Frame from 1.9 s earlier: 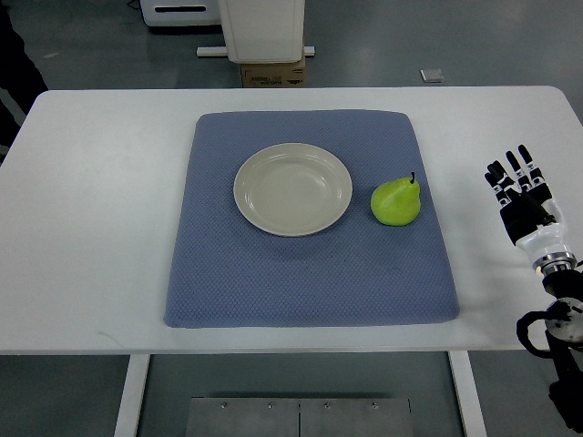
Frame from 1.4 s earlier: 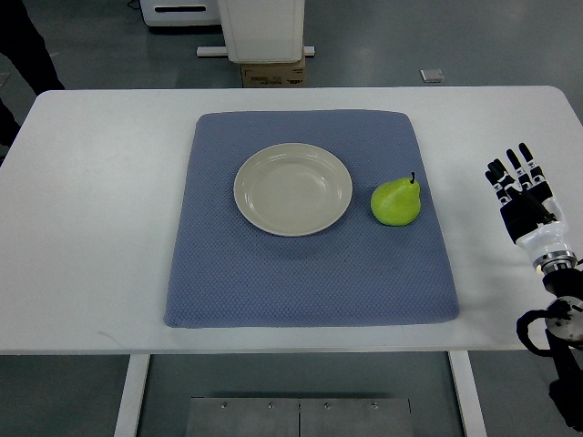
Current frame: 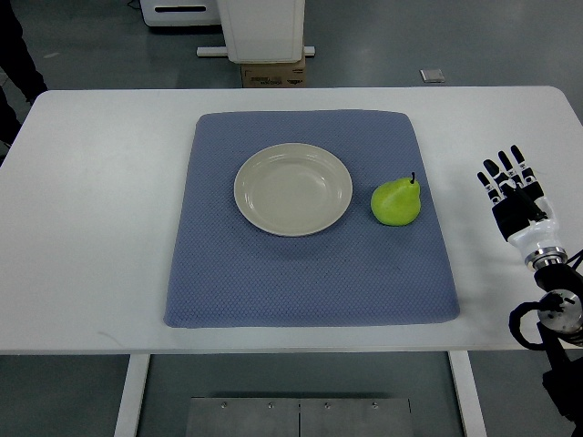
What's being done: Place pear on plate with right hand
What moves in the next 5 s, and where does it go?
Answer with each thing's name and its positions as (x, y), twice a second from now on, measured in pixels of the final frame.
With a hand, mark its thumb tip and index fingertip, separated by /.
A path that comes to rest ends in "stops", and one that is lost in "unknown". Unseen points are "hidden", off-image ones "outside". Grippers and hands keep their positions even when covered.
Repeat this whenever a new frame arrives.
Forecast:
right robot hand: (486, 161)/(514, 147) (471, 167)/(502, 145) (456, 173)/(489, 142) (434, 180)/(468, 137) (412, 187)/(447, 131) (395, 196)/(429, 132) (380, 207)/(414, 137) (372, 213)/(405, 142) (370, 217)/(403, 147) (369, 217)/(398, 151) (367, 215)/(390, 156)

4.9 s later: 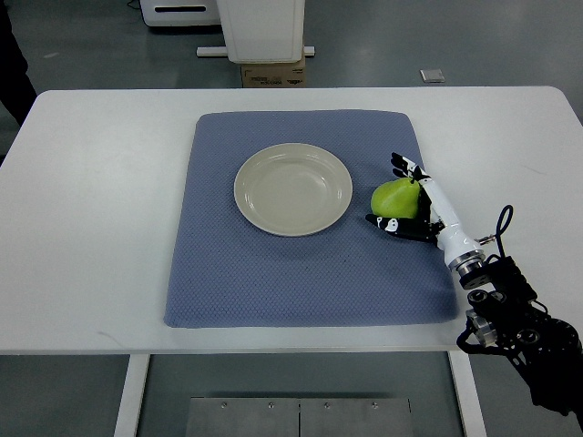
green pear: (396, 202) (395, 199) (394, 198) (391, 181) (379, 158) (358, 149) (341, 147) (327, 151) (319, 160) (313, 168) (306, 178)
right robot hand: (367, 217)/(393, 154) (366, 209)/(382, 161) (366, 206)/(375, 179) (363, 190)/(372, 163) (350, 167)/(359, 139) (329, 161)/(337, 132) (312, 160)/(317, 131) (299, 166)/(302, 137) (291, 175)/(292, 148) (285, 185)/(286, 157) (279, 195)/(279, 167)

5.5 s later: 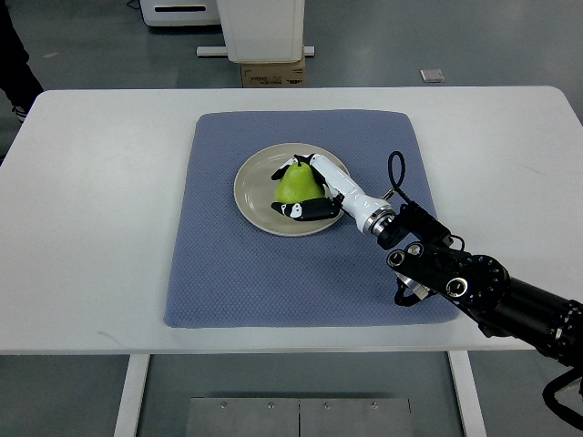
green pear: (300, 187) (301, 185) (297, 196) (299, 203) (297, 202) (296, 201) (296, 200) (301, 200) (316, 200) (314, 203) (312, 204)
right robot hand: (272, 205)/(272, 178) (273, 202)/(274, 175) (271, 213)/(271, 187) (271, 220)/(274, 153) (269, 220)/(274, 147) (267, 217)/(273, 140) (267, 212)/(275, 133) (283, 195)/(297, 118) (328, 178)/(350, 107) (348, 173)/(376, 110) (375, 159)/(414, 109)

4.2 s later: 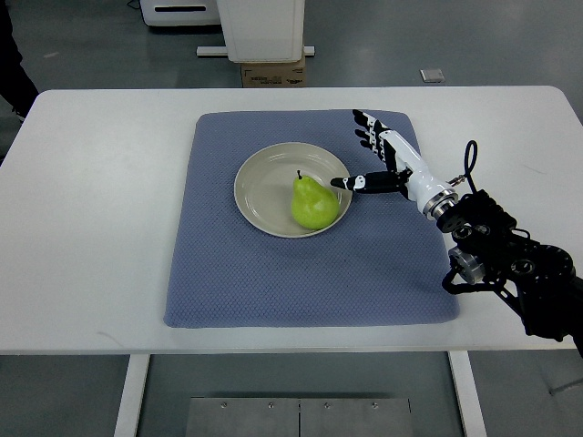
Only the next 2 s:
right robot hand: (332, 182)/(353, 111) (357, 168)/(390, 110) (396, 151)/(439, 111) (415, 150)/(461, 122) (425, 149)/(474, 129)

